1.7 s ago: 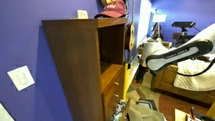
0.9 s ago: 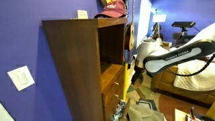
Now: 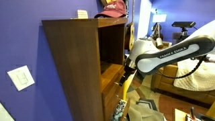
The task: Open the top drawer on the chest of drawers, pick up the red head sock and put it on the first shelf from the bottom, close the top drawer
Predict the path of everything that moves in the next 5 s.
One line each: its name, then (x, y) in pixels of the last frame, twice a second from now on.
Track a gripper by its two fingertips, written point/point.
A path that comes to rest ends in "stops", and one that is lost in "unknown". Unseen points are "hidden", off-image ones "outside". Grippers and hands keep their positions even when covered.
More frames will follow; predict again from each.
gripper: (126, 79)/(121, 85) (122, 82)/(119, 86) (120, 85)/(119, 86) (120, 85)/(119, 86) (121, 85)/(121, 86) (128, 87)/(128, 88) (138, 90)/(137, 92) (140, 79)/(137, 85) (133, 76)/(130, 83) (125, 78)/(122, 85) (122, 80)/(119, 86)

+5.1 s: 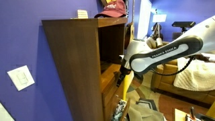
wooden drawer with metal knob: (111, 85) (112, 86) (113, 86) (115, 87) (119, 89) (121, 90) stops
red knit head sock: hidden hidden hidden (115, 79) (120, 80) (123, 81) stops
gripper: (121, 81)/(118, 86) (118, 84)/(117, 85) (118, 84)/(118, 85) (124, 85)/(123, 87) (132, 88)/(132, 89) (139, 90)/(138, 93) (148, 86)/(145, 93) (151, 78)/(149, 86) (151, 66)/(148, 73) (142, 65)/(139, 71) (132, 69)/(128, 76)

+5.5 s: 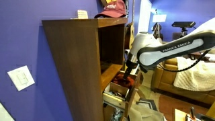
red knit head sock: (123, 81) (123, 81) (123, 81) (124, 80) (124, 75) (123, 70) (117, 68) (113, 67) (109, 67) (107, 68) (106, 71)
gripper: (128, 74)/(124, 81) (125, 78)/(123, 83) (124, 80)/(123, 80) (126, 76)/(125, 77) (128, 69)/(127, 70) (125, 63)/(124, 63) (117, 59)/(117, 60) (111, 57)/(110, 57) (105, 56)/(104, 57) (101, 55)/(100, 56) (106, 54)/(101, 57)

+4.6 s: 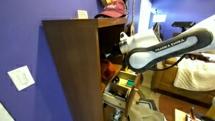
wooden drawer with metal knob: (122, 90) (122, 90) (122, 90) (122, 90) (122, 90) (122, 90) (122, 90) (119, 89) (116, 88) (114, 87) (113, 86)
gripper: (101, 56)/(100, 57) (107, 55)/(102, 58) (116, 60)/(111, 66) (126, 66)/(123, 72) (139, 70)/(136, 75) (142, 76)/(139, 82) (140, 79)/(138, 86) (135, 78)/(131, 85) (131, 77)/(127, 83) (129, 77)/(125, 83) (127, 75)/(122, 80)

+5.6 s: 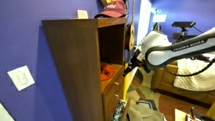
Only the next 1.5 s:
gripper: (129, 71)/(124, 76) (137, 64)/(132, 68) (141, 59)/(136, 63) (144, 58)/(138, 62)

